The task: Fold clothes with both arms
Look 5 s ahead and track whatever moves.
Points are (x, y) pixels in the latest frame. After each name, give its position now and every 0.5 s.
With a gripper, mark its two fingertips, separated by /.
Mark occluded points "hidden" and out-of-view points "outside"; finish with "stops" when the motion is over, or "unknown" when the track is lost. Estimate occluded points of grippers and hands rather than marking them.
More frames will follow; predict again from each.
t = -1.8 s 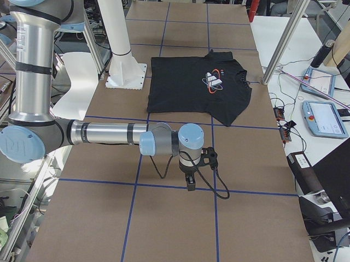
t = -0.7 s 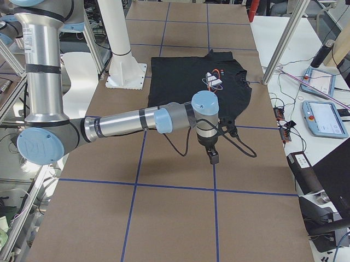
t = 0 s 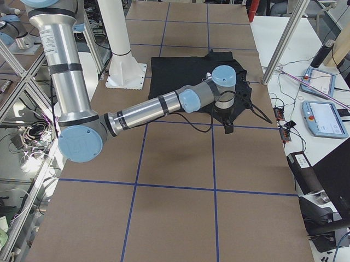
robot's left gripper: outside outside outside/(219, 1) stops
robot's right gripper: (220, 118)/(227, 133) (226, 103)/(231, 116) (230, 113)/(234, 125) (228, 118)/(231, 129) (228, 118)/(230, 128) (227, 119)/(230, 128) (227, 121)/(229, 127) (229, 122)/(229, 123) (232, 116)/(232, 117) (235, 99)/(235, 99) (232, 86)/(232, 87)

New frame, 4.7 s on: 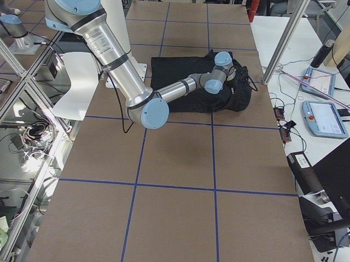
robot's left gripper: outside/(218, 3) outside/(218, 3) outside/(218, 3) outside/(218, 3) (227, 3)/(222, 7) (232, 20)/(230, 25) (234, 37)/(234, 42) (231, 44)/(232, 50) (229, 50)/(229, 53) stops
robot's right gripper: (235, 93)/(235, 94) (230, 84)/(230, 85) (226, 84)/(226, 85) (225, 83)/(225, 87) (226, 80)/(227, 90) (226, 90)/(229, 102) (226, 96)/(229, 108) stops

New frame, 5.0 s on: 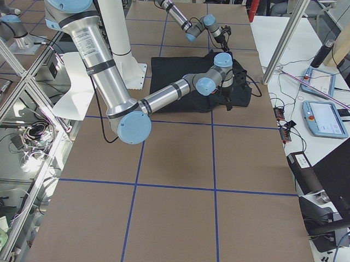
robot's left gripper: (228, 51)/(228, 54) (228, 52)/(228, 53) (228, 52)/(228, 53) (228, 52)/(228, 53) (229, 52)/(229, 52) (231, 50)/(231, 50) (228, 49)/(228, 49) (224, 56)/(224, 56) (225, 62)/(225, 62) (224, 65)/(224, 65) (220, 59)/(221, 62)

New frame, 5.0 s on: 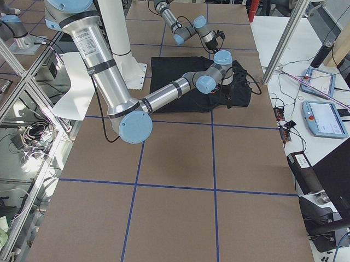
robot's left gripper: (220, 60)/(221, 63) (206, 40)/(205, 45) (189, 42)/(187, 47) (171, 49)/(170, 53) (157, 53)/(156, 58) (152, 56)/(150, 62) (151, 59)/(150, 62) (154, 58)/(153, 61) stops
robot's right gripper: (226, 96)/(229, 107) (217, 87)/(219, 99) (191, 86)/(190, 98) (168, 91)/(167, 102) (160, 90)/(158, 101) stops

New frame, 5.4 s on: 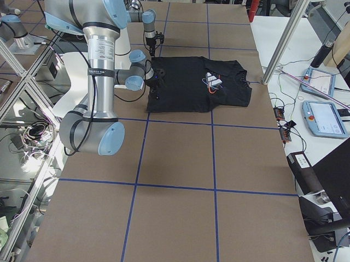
robot's left gripper: (154, 59)/(154, 60) (154, 59)/(154, 59) (154, 59)/(154, 59) (154, 59)/(154, 59) (154, 59)/(154, 59) (154, 58)/(154, 59) (155, 58)/(155, 58) (155, 58)/(155, 58) (156, 57)/(156, 58) (160, 50)/(160, 50) (160, 41)/(160, 41)
robot's right gripper: (160, 88)/(159, 99) (160, 90)/(159, 101) (160, 97)/(158, 108) (156, 103)/(154, 114) (151, 104)/(149, 112) (149, 104)/(148, 112) (149, 106)/(147, 113) (148, 109)/(148, 111) (151, 107)/(151, 107) (158, 99)/(158, 99) (154, 85)/(154, 85)

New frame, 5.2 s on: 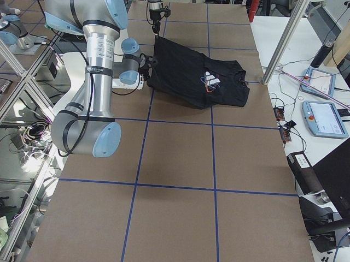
black printed T-shirt: (196, 77) (197, 78) (198, 79) (201, 79) (207, 78) (212, 79) (212, 79) (213, 79) (213, 79) stops
robot's left gripper: (157, 39)/(157, 39) (153, 38)/(153, 38) (172, 44)/(172, 45) (192, 38)/(192, 38) (205, 36)/(205, 36) (219, 38)/(219, 38) (226, 44)/(226, 45) (229, 51)/(229, 51) (229, 53)/(229, 53) (230, 52)/(229, 54) (226, 42)/(224, 47)
robot's right gripper: (148, 77)/(148, 77) (146, 71)/(146, 71) (167, 80)/(167, 80) (190, 80)/(190, 81) (207, 80)/(207, 80) (220, 83)/(220, 84) (226, 89)/(226, 90) (227, 98)/(227, 98) (228, 99)/(228, 100) (230, 98)/(229, 99) (231, 89)/(230, 98)

